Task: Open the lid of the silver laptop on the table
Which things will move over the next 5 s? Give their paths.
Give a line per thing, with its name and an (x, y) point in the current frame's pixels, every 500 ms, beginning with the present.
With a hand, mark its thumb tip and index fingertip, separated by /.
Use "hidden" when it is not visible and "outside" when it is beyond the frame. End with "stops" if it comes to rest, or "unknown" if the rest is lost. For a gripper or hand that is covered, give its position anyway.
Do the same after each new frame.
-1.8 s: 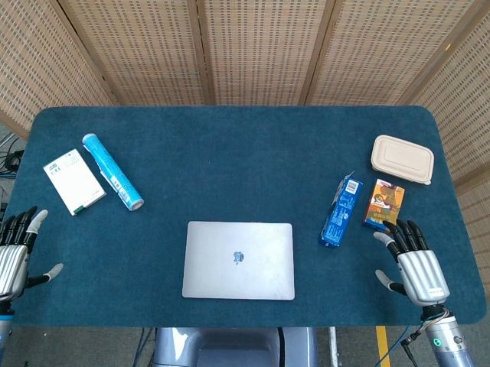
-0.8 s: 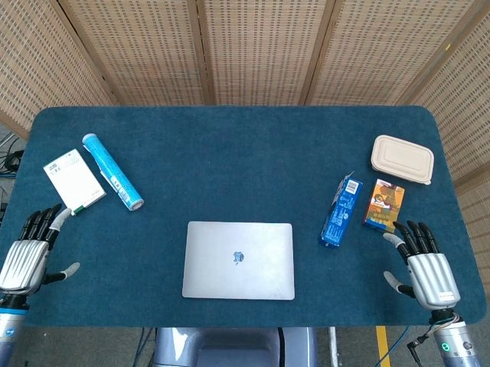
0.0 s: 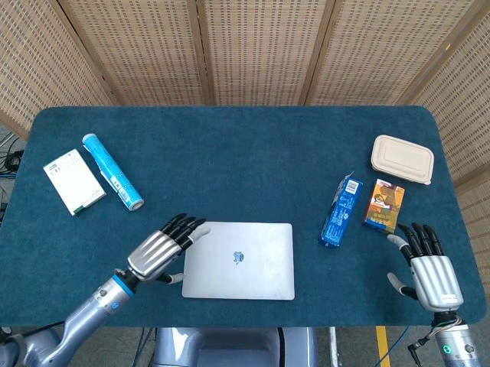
silver laptop: (239, 260) (239, 260) (239, 260) (239, 260) (239, 260) (240, 259) (243, 252) (243, 238) (241, 231) stops
left robot hand: (185, 276)/(209, 229) (220, 291)/(254, 251) (235, 300)/(270, 264) (239, 302)/(274, 268) (241, 301)/(275, 267) (245, 299)/(277, 267) (251, 291)/(280, 264) (252, 267)/(280, 241) (249, 248)/(276, 218) (248, 243)/(274, 212) (247, 241)/(273, 209)
right robot hand: (388, 274)/(388, 236) (391, 275)/(390, 237) (394, 276)/(393, 238) (398, 277)/(398, 239) (401, 278)/(402, 239) (403, 278)/(404, 239) (403, 277)/(404, 239) (396, 276)/(396, 238) (383, 277)/(380, 239) (349, 285)/(339, 248) (316, 294)/(301, 260)

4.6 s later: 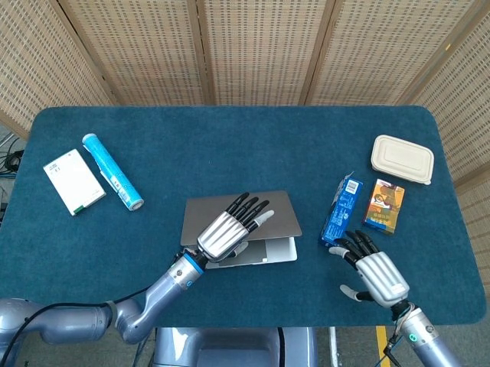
silver laptop: (240, 229) (240, 229) (239, 229) (239, 229) (239, 229) (238, 229) (238, 228) (237, 226) (237, 219) (237, 207) (237, 204)
left robot hand: (247, 243)/(273, 212) (247, 240)/(273, 209) (247, 239)/(273, 207) (247, 237)/(272, 205) (242, 236)/(266, 201) (236, 232)/(260, 195) (233, 225)/(255, 185) (227, 210)/(246, 170) (213, 183)/(227, 145) (191, 165)/(203, 127) (185, 166)/(196, 126)
right robot hand: (341, 287)/(330, 250) (309, 296)/(294, 262) (298, 295)/(282, 263) (288, 295)/(272, 264) (286, 294)/(270, 263) stops

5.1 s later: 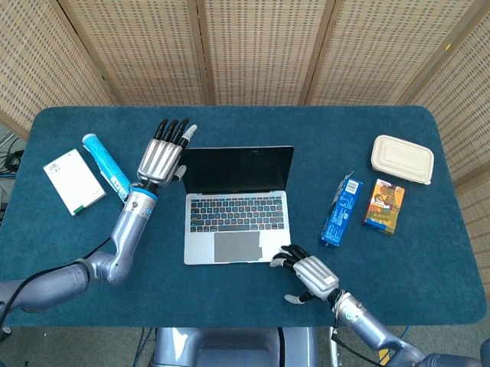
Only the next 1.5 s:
left robot hand: (185, 167)/(195, 126) (153, 191)/(162, 147) (92, 227)/(88, 181) (55, 248)/(44, 202)
right robot hand: (285, 297)/(270, 265) (305, 270)/(292, 235) (355, 257)/(350, 219) (385, 250)/(384, 210)

